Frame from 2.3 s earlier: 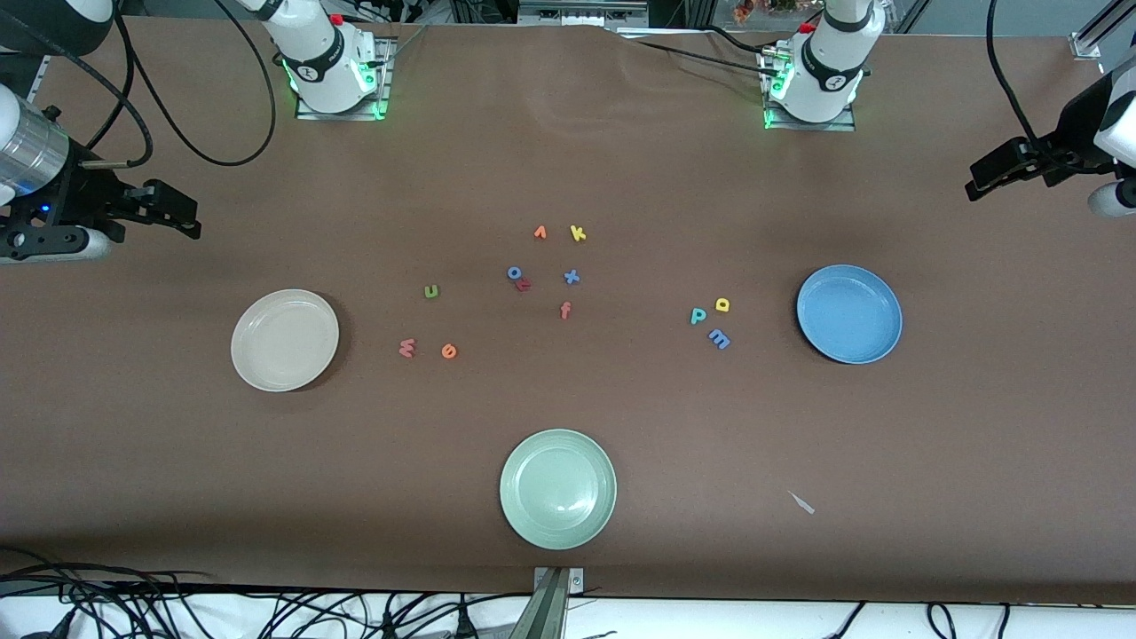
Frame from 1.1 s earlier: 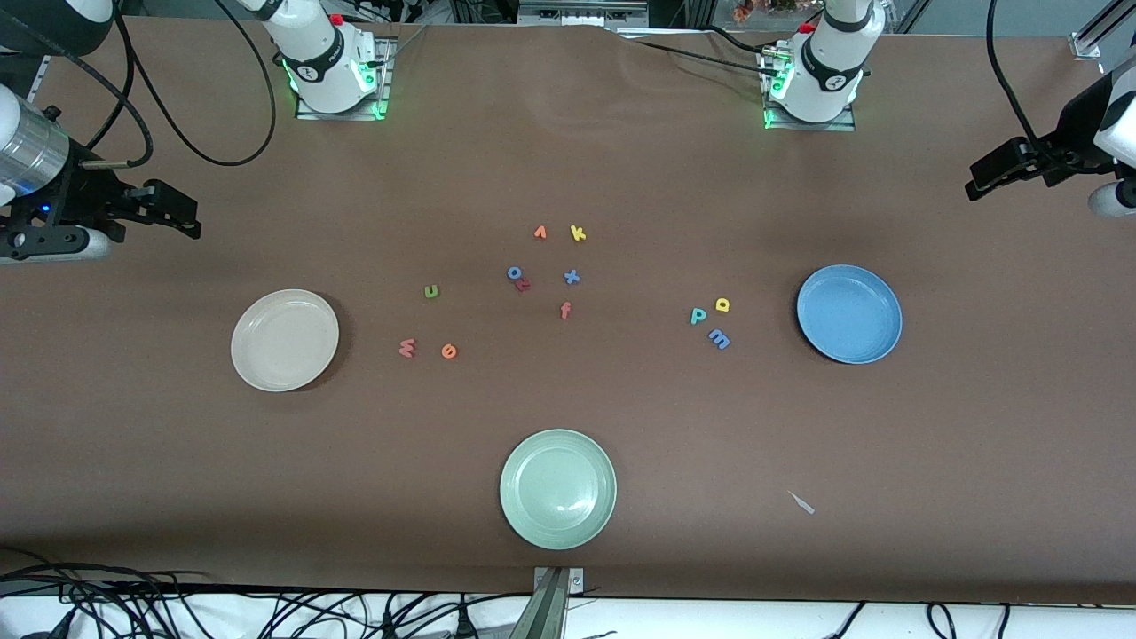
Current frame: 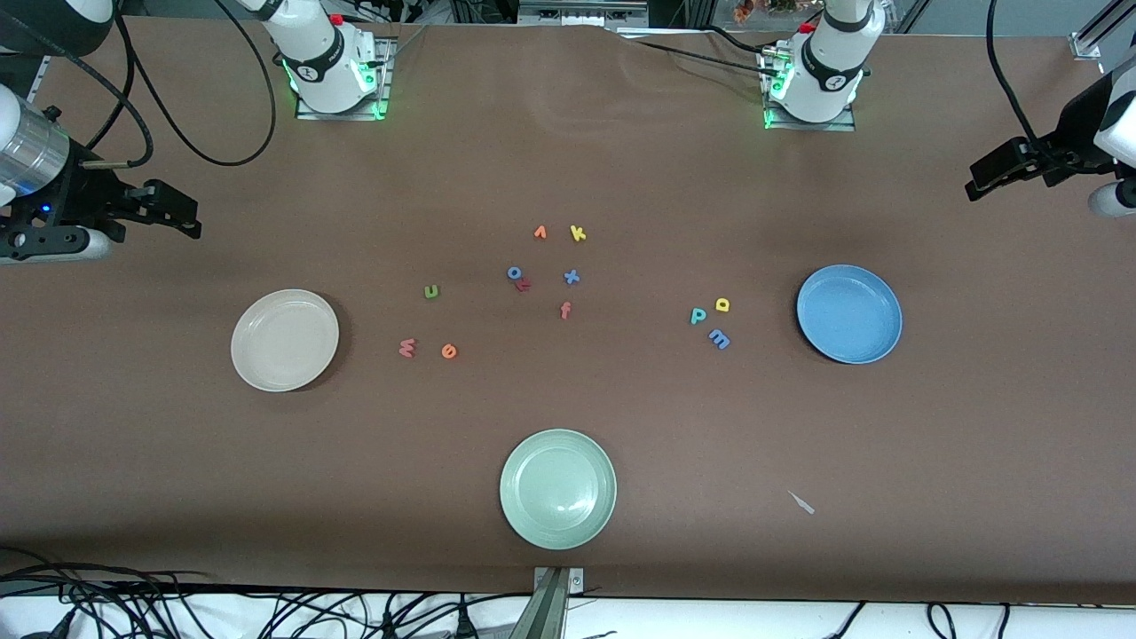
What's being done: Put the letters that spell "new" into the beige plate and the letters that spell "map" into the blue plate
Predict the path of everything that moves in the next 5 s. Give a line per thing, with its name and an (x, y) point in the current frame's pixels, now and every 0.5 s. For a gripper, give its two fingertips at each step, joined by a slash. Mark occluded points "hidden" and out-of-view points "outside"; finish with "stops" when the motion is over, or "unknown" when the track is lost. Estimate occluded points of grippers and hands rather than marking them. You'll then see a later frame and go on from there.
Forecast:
robot's left gripper: (971, 192)/(1041, 180) (971, 192)/(1041, 180) (971, 192)/(1041, 180) (971, 192)/(1041, 180) (971, 192)/(1041, 180) (970, 192)/(1041, 180) (972, 191)/(1042, 178) (956, 191)/(1025, 181) (872, 257)/(931, 251) (799, 285)/(852, 284) (757, 319)/(805, 318)
robot's right gripper: (127, 236)/(196, 232) (127, 236)/(196, 232) (128, 235)/(196, 232) (128, 236)/(196, 232) (141, 245)/(208, 241) (236, 289)/(296, 279) (322, 325)/(376, 321) (351, 338)/(400, 340) (371, 336)/(414, 344) (381, 336)/(420, 346) (396, 344)/(415, 349)

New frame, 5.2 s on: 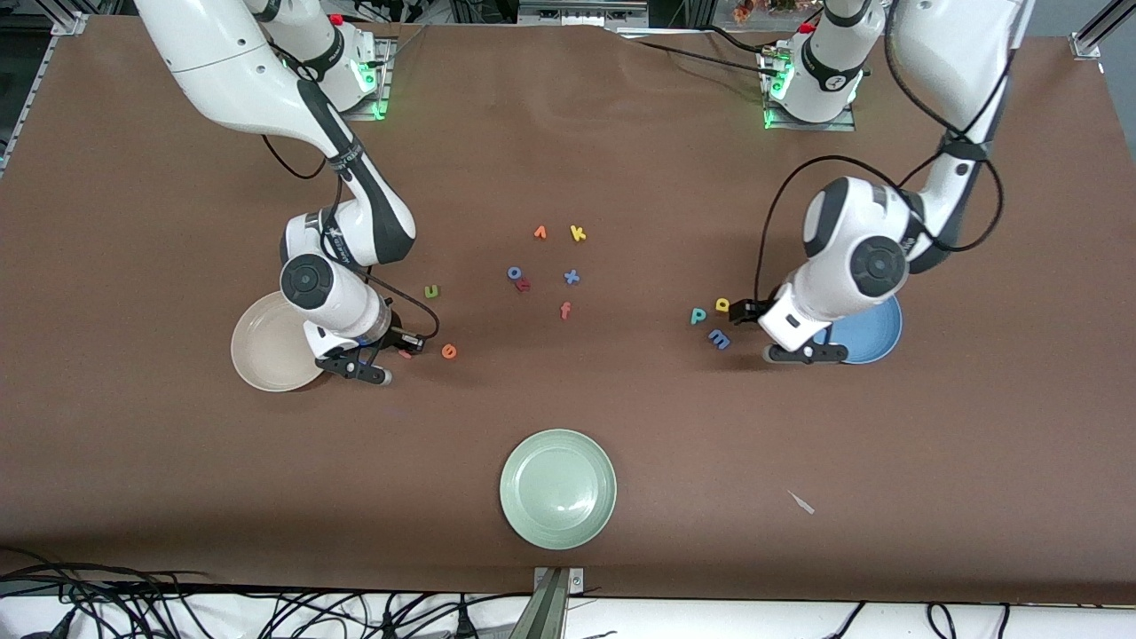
pink letter w: (406, 348) (373, 346) (340, 344) (329, 347) (319, 349) (312, 351) (312, 351) (312, 351) (312, 351) (312, 351) hidden
green letter n: (431, 291) (431, 291) (431, 291) (431, 291) (431, 291) (431, 291) (431, 291) (431, 291) hidden (403, 304) (373, 313)
yellow letter a: (722, 305) hidden hidden hidden hidden (756, 315) hidden (845, 314) stops
robot's left gripper: (738, 319)/(785, 319) (711, 302)/(755, 304) (701, 302)/(742, 305) (708, 302)/(737, 303) (717, 303)/(731, 303) (748, 313)/(762, 313) (849, 306)/(862, 307) (831, 305)/(861, 310) (734, 322)/(767, 328) (708, 334)/(737, 338) (699, 336)/(728, 341)
robot's right gripper: (400, 346)/(413, 349) (390, 342)/(403, 345) (333, 341)/(347, 340) (299, 343)/(315, 338) (313, 332)/(358, 325) (366, 311)/(412, 308) (395, 297)/(439, 291) (408, 293)/(446, 286) (419, 292)/(437, 289) (417, 297)/(430, 295) (353, 315)/(366, 314)

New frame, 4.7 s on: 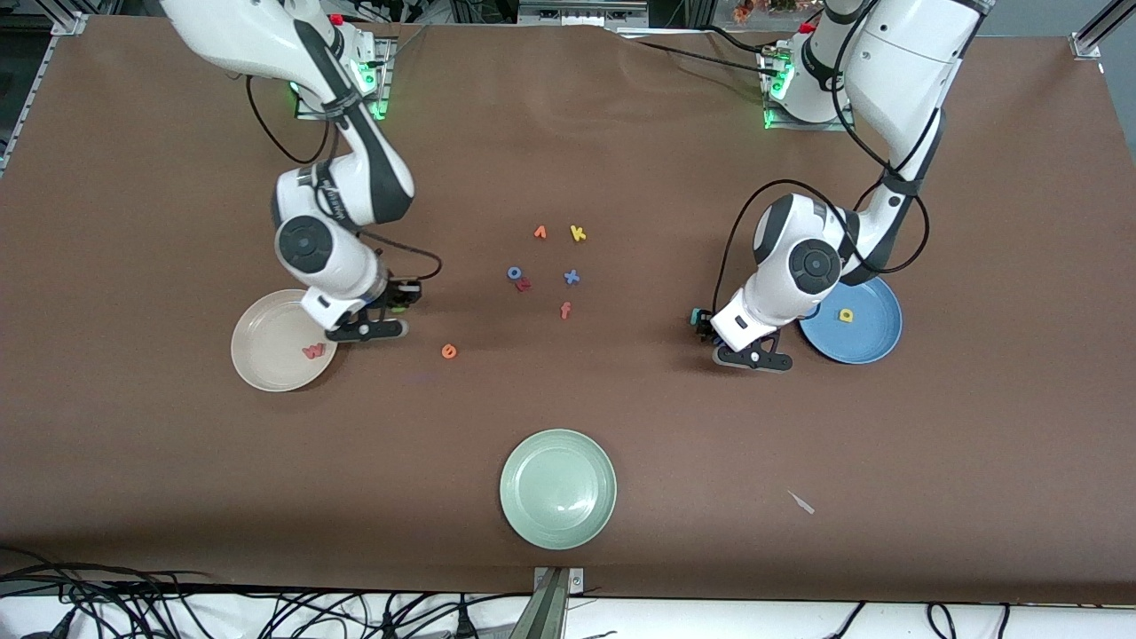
green letter n: (403, 304) (346, 322) hidden hidden hidden hidden hidden (325, 337) (325, 337) (325, 337) hidden
orange letter e: (449, 351) (449, 351) (449, 351) (449, 351) (449, 351) (449, 351) (449, 351) (449, 351) (447, 352) (422, 353) (356, 344)
blue letter m: (719, 339) (719, 339) (719, 340) (720, 340) (724, 341) (746, 339) (798, 327) (832, 319) stops
robot's left gripper: (703, 336)/(732, 340) (700, 337)/(729, 342) (705, 339)/(735, 343) (710, 338)/(733, 342) (715, 338)/(729, 340) (752, 337)/(767, 339) (840, 315)/(855, 318) (833, 312)/(855, 318) (787, 316)/(812, 321) (706, 315)/(737, 318) (686, 314)/(719, 318)
robot's right gripper: (390, 305)/(402, 304) (328, 321)/(341, 321) (297, 337)/(319, 336) (316, 339)/(365, 337) (370, 330)/(417, 336) (414, 341)/(458, 351) (425, 340)/(468, 350) (431, 342)/(464, 349) (442, 346)/(455, 349) (421, 348)/(434, 351) (348, 340)/(362, 340)

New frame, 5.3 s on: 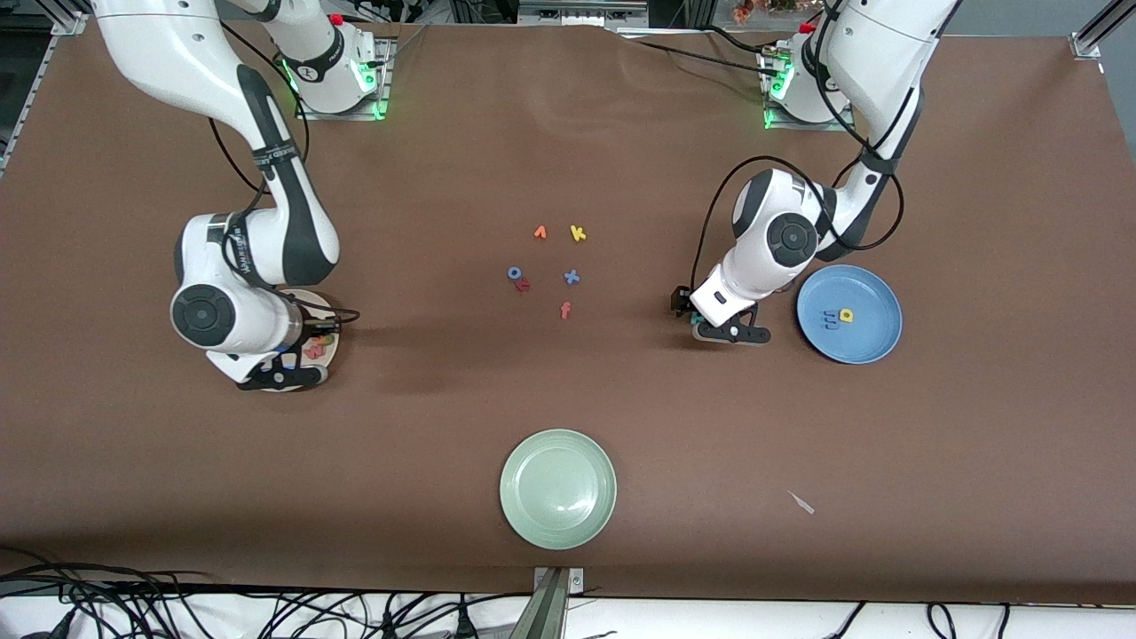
teal letter p: (698, 316) (698, 316) (698, 316) (714, 320) (800, 328) (870, 304) (872, 307) stops
robot's left gripper: (679, 311)/(712, 315) (679, 311)/(712, 315) (684, 312)/(706, 315) (695, 318)/(707, 319) (798, 326)/(811, 328) (859, 295)/(873, 298) (868, 289)/(908, 297) (888, 282)/(937, 293) (939, 235)/(1004, 251) (1000, 174)/(1079, 185) (981, 188)/(1059, 193)
robot's right gripper: (311, 331)/(325, 330) (287, 326)/(302, 325) (283, 326)/(330, 325) (323, 310)/(374, 313) (328, 312)/(380, 314) (307, 297)/(362, 298) (240, 226)/(303, 225) (146, 186)/(213, 194) (105, 182)/(172, 193) (111, 188)/(177, 200) (110, 197)/(176, 208)

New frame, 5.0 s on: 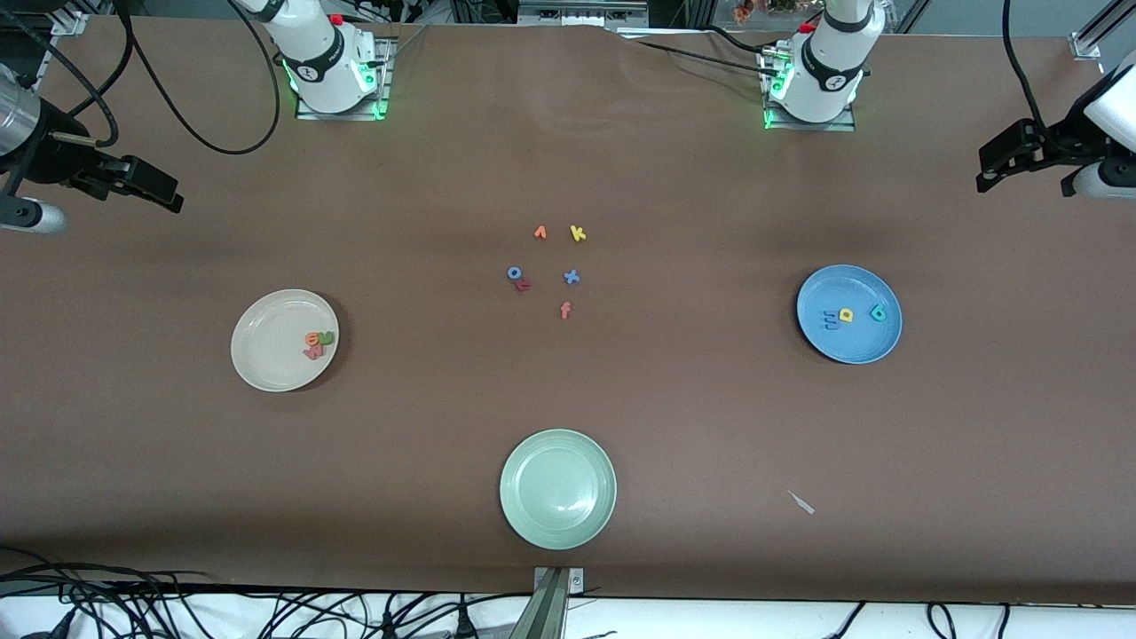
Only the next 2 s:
robot's left gripper: (981, 186)/(1059, 190) (979, 216)/(1058, 220) (972, 211)/(1047, 215) (966, 202)/(1040, 204) (967, 202)/(1041, 204)

